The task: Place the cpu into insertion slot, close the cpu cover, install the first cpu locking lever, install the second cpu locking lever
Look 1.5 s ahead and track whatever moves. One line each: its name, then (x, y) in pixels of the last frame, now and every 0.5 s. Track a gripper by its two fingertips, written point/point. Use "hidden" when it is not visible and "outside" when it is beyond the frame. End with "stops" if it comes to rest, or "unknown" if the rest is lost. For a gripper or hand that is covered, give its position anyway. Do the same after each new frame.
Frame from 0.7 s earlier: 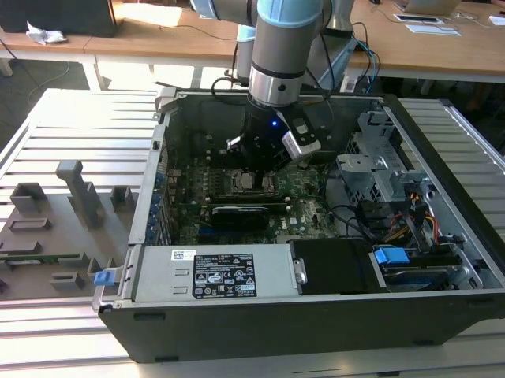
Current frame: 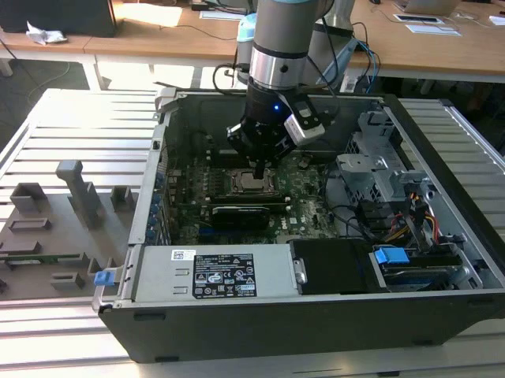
gripper: (259, 177)/(259, 177) (259, 174)/(259, 174) (260, 171)/(259, 171) (260, 166)/(260, 166)

